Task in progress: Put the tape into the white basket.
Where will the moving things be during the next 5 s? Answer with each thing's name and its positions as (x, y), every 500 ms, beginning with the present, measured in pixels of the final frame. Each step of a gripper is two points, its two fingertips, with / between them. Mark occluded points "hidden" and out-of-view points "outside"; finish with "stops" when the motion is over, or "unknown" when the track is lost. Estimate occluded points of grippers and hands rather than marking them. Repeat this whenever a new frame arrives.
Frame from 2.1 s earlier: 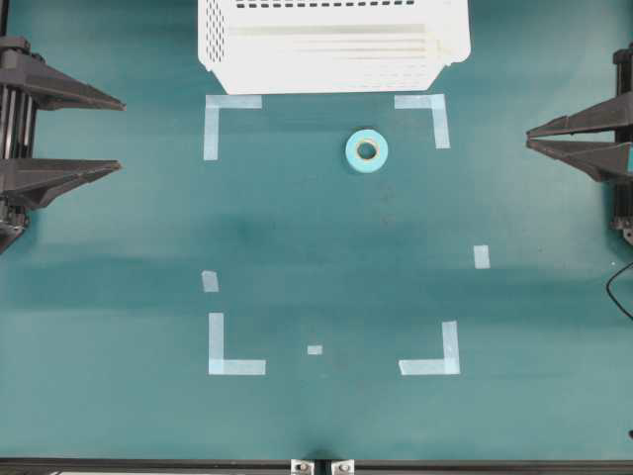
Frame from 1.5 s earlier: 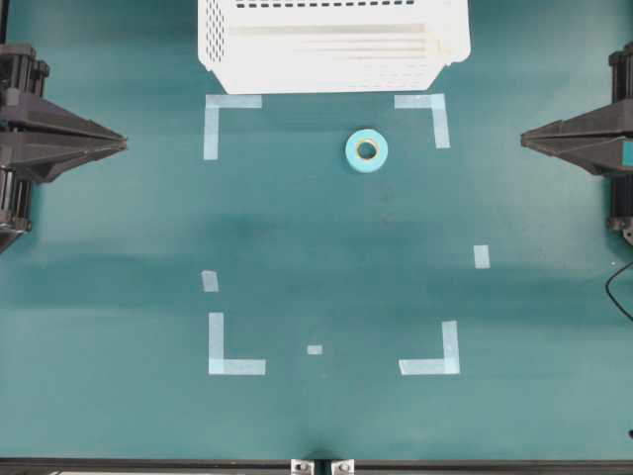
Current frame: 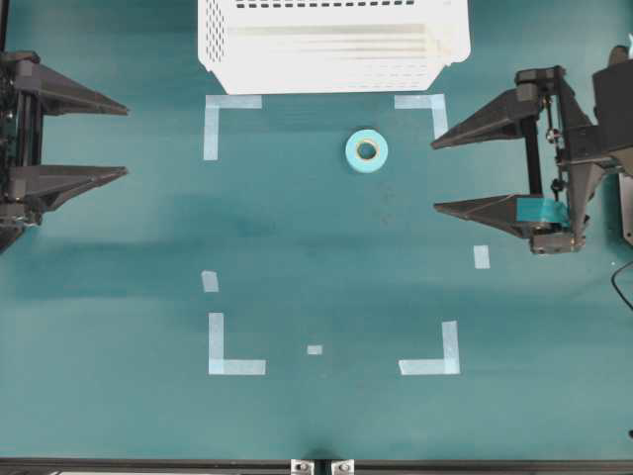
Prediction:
robot's left gripper: (117, 97)/(116, 179) (118, 100)/(118, 179) (87, 99)/(86, 179) (89, 95)/(94, 168) (87, 89)/(95, 161) (86, 86)/(95, 158) (86, 87)/(95, 158) (86, 87)/(95, 158) (81, 83)/(92, 155) (73, 82)/(83, 153) (74, 83)/(84, 154)
robot's right gripper: (443, 214)/(438, 142) (399, 215)/(400, 149) (361, 206)/(372, 152) (333, 200)/(356, 162) (338, 174)/(368, 146) (338, 152)/(378, 121) (400, 123)/(457, 99) (396, 110)/(456, 100) (375, 110)/(434, 106) (356, 121)/(413, 116) (347, 125)/(411, 120)

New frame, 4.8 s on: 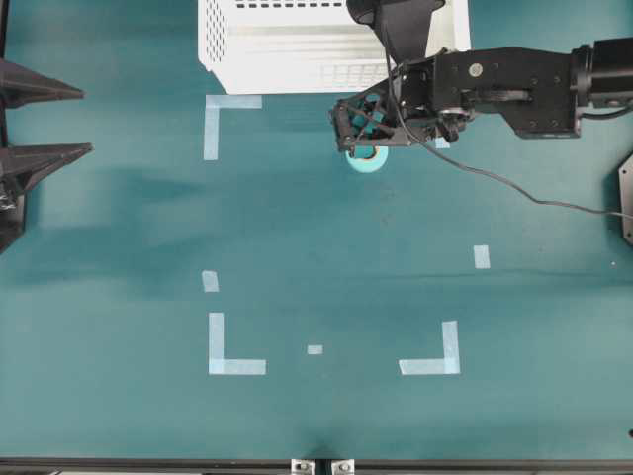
teal tape roll: (367, 150) (367, 150) (367, 150) (367, 150) (367, 150) (367, 148) (367, 146) (367, 143) (366, 127) (360, 108) (363, 93)
robot's right gripper: (347, 124)/(410, 119) (347, 130)/(410, 127) (336, 141)/(397, 141) (338, 144)/(399, 145) (337, 148)/(397, 148) (338, 148)/(397, 149) (356, 146)/(397, 147) (346, 138)/(388, 140) (346, 121)/(391, 122) (336, 99)/(385, 98) (341, 83)/(391, 80)

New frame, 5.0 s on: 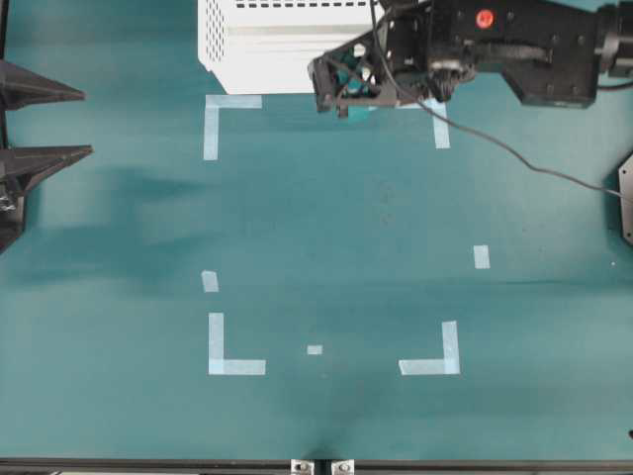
teal tape roll: (363, 92) (375, 31) (378, 9) (369, 54) (367, 61) (367, 61) (367, 61) hidden (367, 61) stops
robot's left gripper: (74, 85)/(84, 155) (74, 86)/(84, 156) (74, 85)/(84, 155) (74, 85)/(84, 155) (75, 86)/(84, 156) (75, 86)/(84, 156) (75, 86)/(84, 156) (74, 85)/(84, 155) (70, 79)/(81, 150) (67, 72)/(81, 141) (65, 68)/(81, 137)
robot's right gripper: (342, 81)/(391, 78) (352, 19)/(401, 17) outside (340, 2)/outside (339, 8)/(409, 1) (321, 63)/(389, 50) (318, 84)/(386, 59) (331, 132)/(392, 99) (299, 167)/(347, 120) (303, 185)/(333, 124) (304, 205)/(321, 136)

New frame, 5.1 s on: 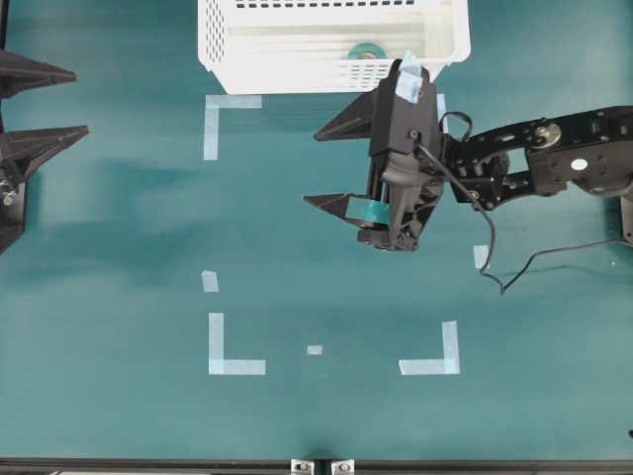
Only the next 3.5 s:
robot's left gripper: (65, 67)/(81, 136) (62, 60)/(80, 128) (62, 60)/(81, 128) (59, 55)/(80, 122) (54, 45)/(78, 110) stops
robot's right gripper: (305, 204)/(321, 134) (362, 186)/(376, 112) (445, 178)/(454, 102) (562, 185)/(556, 108) (570, 195)/(564, 120) (564, 204)/(559, 135) (556, 208)/(552, 143) (552, 192)/(553, 148)

